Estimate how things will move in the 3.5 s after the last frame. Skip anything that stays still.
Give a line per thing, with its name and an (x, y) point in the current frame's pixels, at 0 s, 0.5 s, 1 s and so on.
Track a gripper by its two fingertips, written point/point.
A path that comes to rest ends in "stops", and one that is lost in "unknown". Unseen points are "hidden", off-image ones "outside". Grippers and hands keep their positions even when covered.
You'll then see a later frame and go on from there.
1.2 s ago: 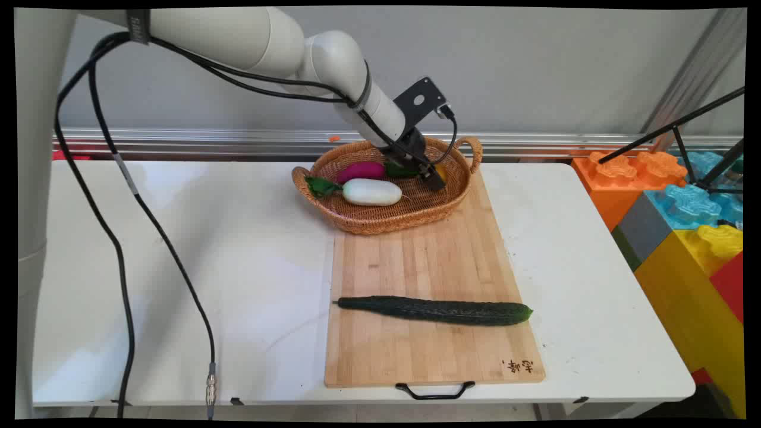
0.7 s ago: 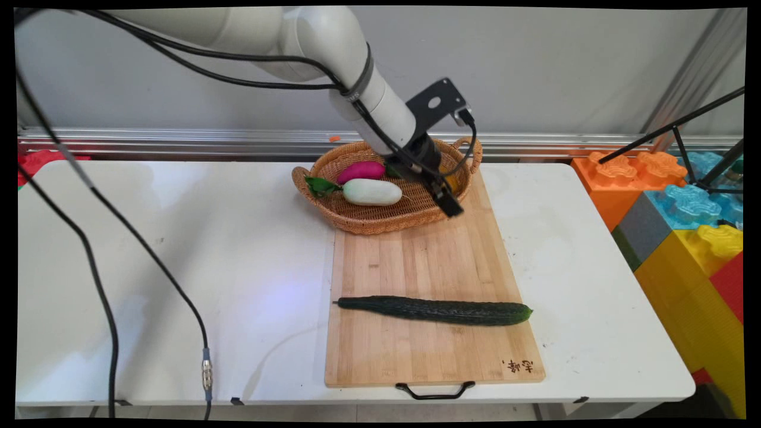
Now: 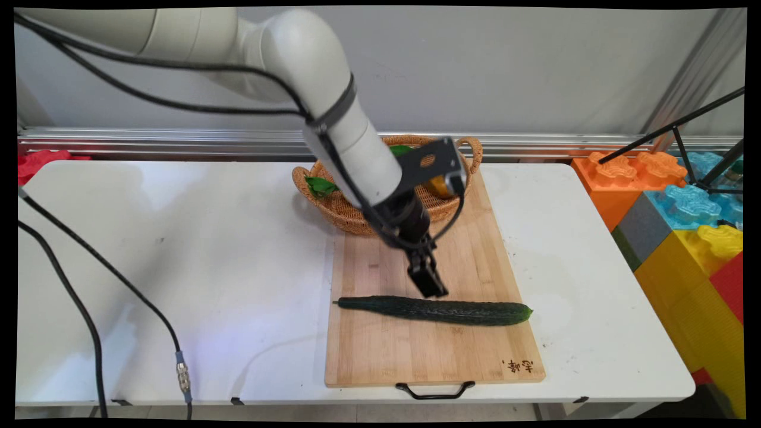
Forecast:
green cucumber: (435, 310) (435, 310) (435, 310) (437, 309) (449, 288) (463, 228) (455, 187) (447, 178)
robot gripper: (438, 297)/(432, 273) (433, 327)/(429, 300) (436, 333)/(432, 307) (435, 326)/(433, 303) (446, 301)/(442, 282) (460, 240)/(455, 224) (452, 198)/(448, 182) (444, 189)/(440, 174)

